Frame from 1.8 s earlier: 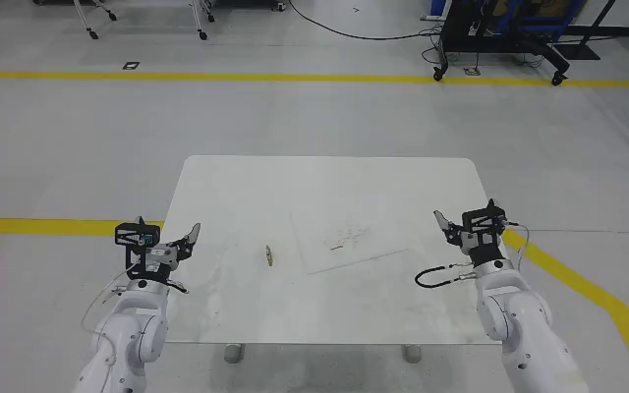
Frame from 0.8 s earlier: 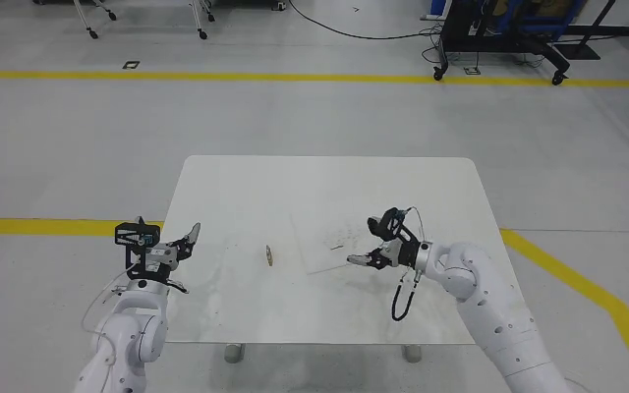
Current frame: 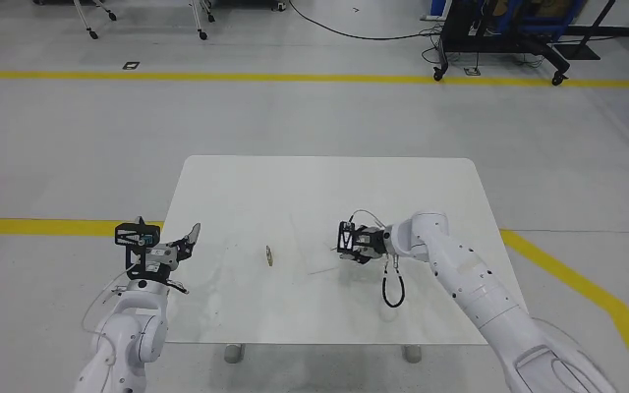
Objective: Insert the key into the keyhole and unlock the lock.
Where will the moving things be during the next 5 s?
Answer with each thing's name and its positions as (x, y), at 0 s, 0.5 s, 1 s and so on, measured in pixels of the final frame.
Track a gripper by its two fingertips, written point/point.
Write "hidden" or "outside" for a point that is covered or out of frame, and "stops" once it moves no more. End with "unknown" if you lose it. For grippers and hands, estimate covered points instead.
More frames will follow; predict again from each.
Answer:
small metal key: (337, 248) hidden hidden hidden hidden (330, 233) (329, 242) (332, 244) (331, 248) (327, 249) (325, 250)
white sheet of paper: (347, 231) (347, 231) (348, 231) (356, 234) (365, 242) stops
robot's left gripper: (141, 219)/(204, 226) (141, 219)/(204, 226) (141, 219)/(204, 226) (141, 219)/(204, 226) (141, 219)/(204, 226) (205, 198)/(257, 215) (239, 209)/(271, 222) (298, 220)/(285, 208) (315, 241)/(314, 248) (321, 244)/(320, 244) (321, 245)/(321, 245)
robot's right gripper: (341, 260)/(344, 236) (338, 251)/(338, 243) (346, 246)/(346, 246) (348, 250)/(348, 250) (353, 250)/(353, 250) (332, 235)/(332, 235) (333, 244)/(333, 244) (341, 245)/(341, 245) (337, 251)/(337, 251) (327, 252)/(327, 252) (327, 252)/(327, 251)

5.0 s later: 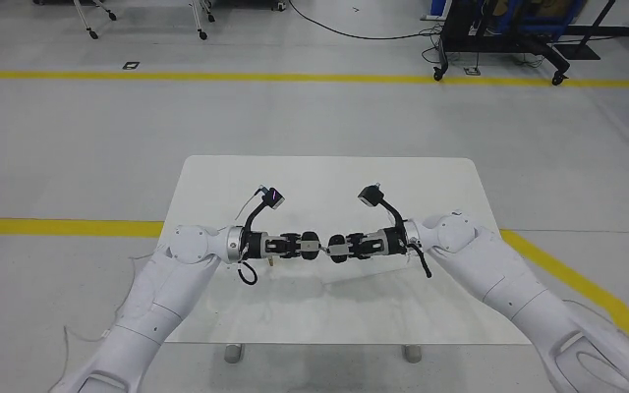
small metal key: (325, 250) (325, 229) (329, 214) (336, 212) (338, 218) (340, 219) (352, 216) (367, 212) stops
robot's left gripper: (321, 245)/(321, 245) (321, 242)/(321, 242) (316, 192)/(315, 192) (331, 208)/(331, 208) (333, 213)/(333, 213) (334, 216)/(334, 216) (326, 211)/(329, 212) (315, 200)/(323, 210) (232, 233)/(281, 258) (252, 240)/(289, 251) (262, 249)/(284, 256)
robot's right gripper: (327, 252)/(327, 251) (328, 256)/(327, 253) (338, 253)/(333, 241) (352, 227)/(341, 220) (337, 224)/(336, 223) (342, 221)/(342, 221) (350, 220)/(349, 220) (370, 215)/(370, 214) stops

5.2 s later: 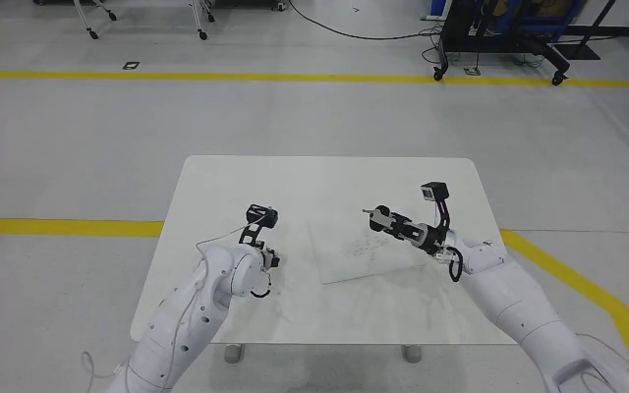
small metal key: (370, 211) (370, 211) (370, 211) (370, 211) (369, 211) (362, 202) (332, 176) (320, 172) (321, 176) (322, 176) (356, 177)
brass padlock: hidden hidden hidden (271, 245) (282, 211) (307, 206) (309, 214) (312, 220) (307, 216) (310, 209) (322, 196)
robot's left gripper: (263, 251)/(279, 256) (270, 253)/(271, 254) (264, 249)/(278, 253) (264, 248)/(264, 248) (281, 204)/(282, 204) (306, 200)/(306, 200) (311, 221)/(311, 221) (308, 210)/(308, 210) (308, 202)/(308, 202) (313, 199)/(313, 199) (328, 187)/(328, 187)
robot's right gripper: (370, 215)/(370, 214) (370, 215)/(370, 214) (370, 215)/(370, 214) (370, 215)/(370, 214) (370, 215)/(370, 214) (365, 206)/(364, 206) (331, 164)/(331, 165) (318, 179)/(318, 179) (319, 188)/(319, 188) (324, 179)/(324, 179) (357, 180)/(357, 180)

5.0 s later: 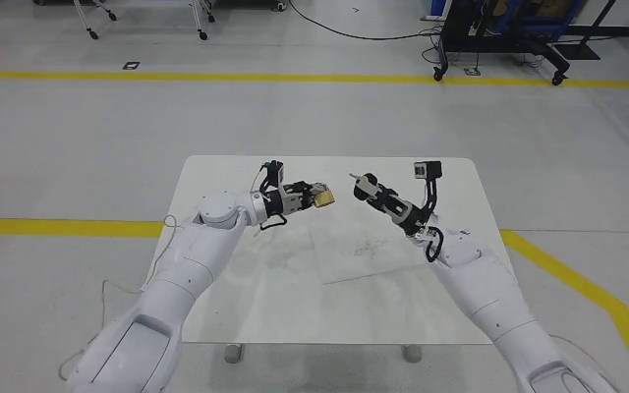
small metal key: (356, 177) (354, 178) (355, 202) (351, 201) (348, 199) (345, 198) (345, 198) (346, 196) (342, 197) (343, 196) (351, 194)
brass padlock: (322, 196) (326, 190) (331, 182) (332, 183) (333, 183) (334, 184) (335, 184) (332, 182) (333, 182) (332, 185) (333, 192)
robot's left gripper: (328, 187)/(328, 187) (331, 180)/(331, 180) (334, 171)/(334, 170) (337, 173)/(337, 173) (337, 173)/(337, 173) (336, 172)/(336, 171) (338, 173)/(338, 173) (335, 170)/(335, 170) (337, 171)/(336, 171) (333, 169)/(333, 169) (338, 185)/(338, 185)
robot's right gripper: (357, 180)/(357, 180) (356, 181)/(356, 181) (356, 205)/(356, 205) (350, 206)/(350, 207) (347, 199)/(347, 199) (344, 200)/(344, 200) (345, 198)/(345, 198) (347, 196)/(347, 196) (344, 194)/(344, 194) (345, 191)/(345, 191) (348, 198)/(348, 198)

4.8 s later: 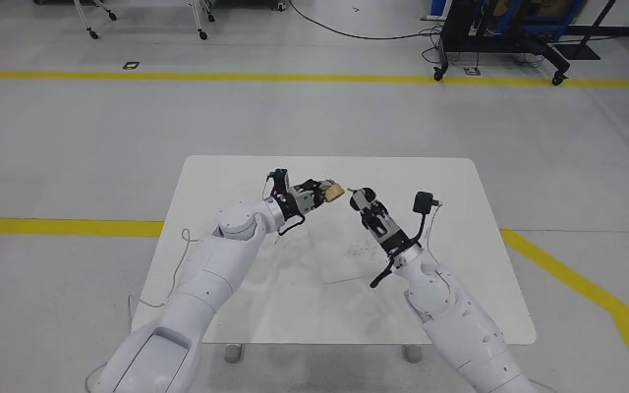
small metal key: (353, 192) (349, 198) (344, 203) (344, 205) (342, 202) (342, 198) (341, 197) (341, 198) (343, 197) (336, 197) (334, 200)
robot's right gripper: (354, 191)/(354, 191) (348, 198)/(348, 198) (344, 204)/(344, 204) (342, 209)/(342, 209) (341, 203)/(341, 203) (340, 200)/(340, 200) (340, 200)/(340, 200) (339, 201)/(339, 201) (341, 196)/(341, 197) (369, 185)/(359, 200) (372, 193)/(348, 195)

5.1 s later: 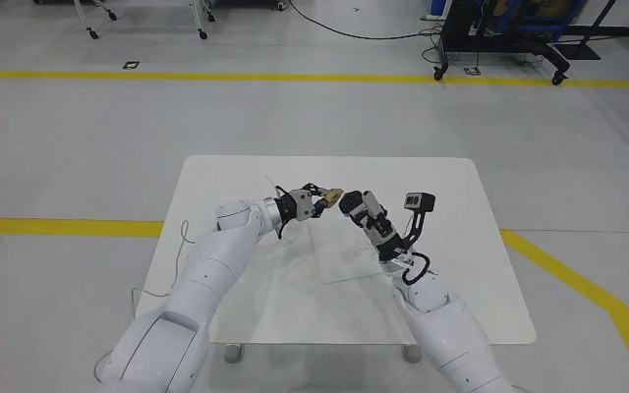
small metal key: (333, 200) (338, 203) (341, 202) (344, 201) (345, 204) (346, 206) (347, 206) (348, 206) (349, 213) (351, 231) (353, 248)
brass padlock: (331, 196) (333, 198) (336, 194) (338, 190) (339, 193) (340, 195) (341, 196) (340, 194) (340, 201) (342, 219) (344, 238)
robot's left gripper: (337, 190)/(337, 190) (340, 192)/(340, 192) (337, 177)/(337, 177) (343, 182)/(343, 181) (344, 184)/(344, 184) (345, 186)/(345, 186) (345, 185)/(345, 185) (344, 182)/(344, 181) (342, 178)/(342, 178) (339, 183)/(339, 182) (343, 239)/(344, 238)
robot's right gripper: (368, 194)/(345, 196) (351, 193)/(337, 198) (366, 195)/(338, 211) (347, 206)/(331, 227) (344, 212)/(339, 220) (346, 212)/(345, 212) (348, 205)/(348, 206) (348, 205)/(347, 206) (349, 209)/(348, 210) (408, 181)/(368, 210) (458, 182)/(416, 199)

